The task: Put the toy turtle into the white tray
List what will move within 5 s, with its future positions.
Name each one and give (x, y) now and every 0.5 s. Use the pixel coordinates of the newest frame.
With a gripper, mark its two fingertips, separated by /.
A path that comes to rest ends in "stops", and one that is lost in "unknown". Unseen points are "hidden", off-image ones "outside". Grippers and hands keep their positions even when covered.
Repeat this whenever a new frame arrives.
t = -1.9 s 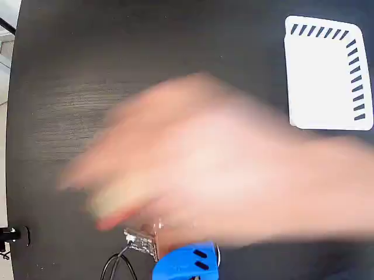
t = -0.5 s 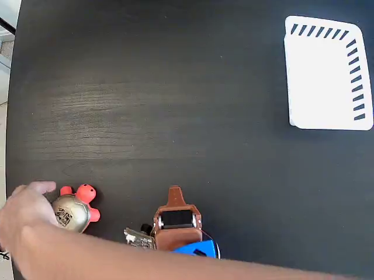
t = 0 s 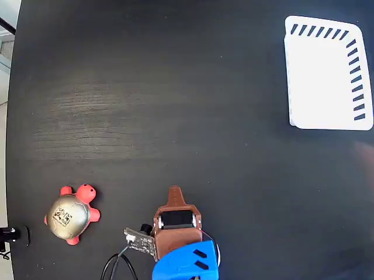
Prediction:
brown robot gripper: (174, 187)/(176, 188) (174, 187)/(176, 188) (174, 187)/(176, 188) (174, 187)/(176, 188) (174, 187)/(176, 188) (174, 187)/(176, 188) (174, 187)/(176, 188) (174, 187)/(176, 188) (174, 187)/(176, 188) (172, 187)/(175, 188) (160, 186)/(164, 185)

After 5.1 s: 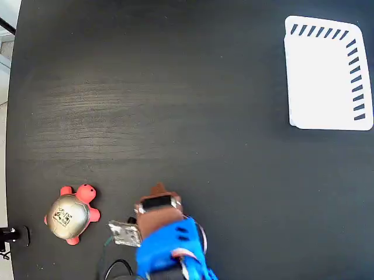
toy turtle with gold shell and red limbs: (72, 214) (72, 214) (72, 214) (72, 214) (72, 214) (72, 214) (72, 214) (72, 213) (72, 210) (79, 200) (93, 158)
brown robot gripper: (157, 185)/(161, 184) (103, 190)/(124, 205) (50, 195)/(87, 226) (50, 201)/(85, 230) (50, 206)/(84, 234) (52, 208)/(80, 235) (54, 210)/(79, 232) (55, 210)/(79, 229) (55, 207)/(79, 227) (62, 197)/(85, 217) (76, 146)/(101, 173)

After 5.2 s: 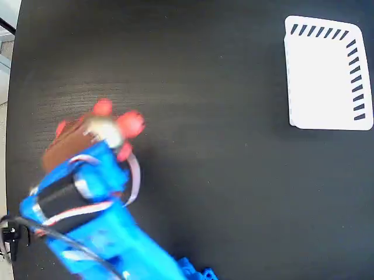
toy turtle with gold shell and red limbs: (99, 135) (184, 93) (270, 50) (321, 57) (321, 76) (320, 68) (320, 63) stops
brown robot gripper: (82, 118)/(109, 149) (180, 77)/(191, 107) (277, 36)/(272, 64) (334, 47)/(315, 69) (335, 65)/(314, 86) (345, 63)/(312, 88) (340, 55)/(307, 81) (318, 44)/(297, 65) (216, 54)/(212, 62) (160, 95)/(162, 97) (156, 136)/(159, 137)

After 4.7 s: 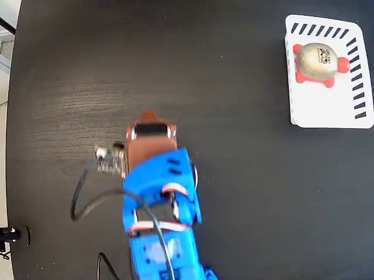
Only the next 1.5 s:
brown robot gripper: (148, 112)/(151, 113) (160, 148)/(163, 149) (175, 174)/(178, 176) (175, 189)/(178, 190)

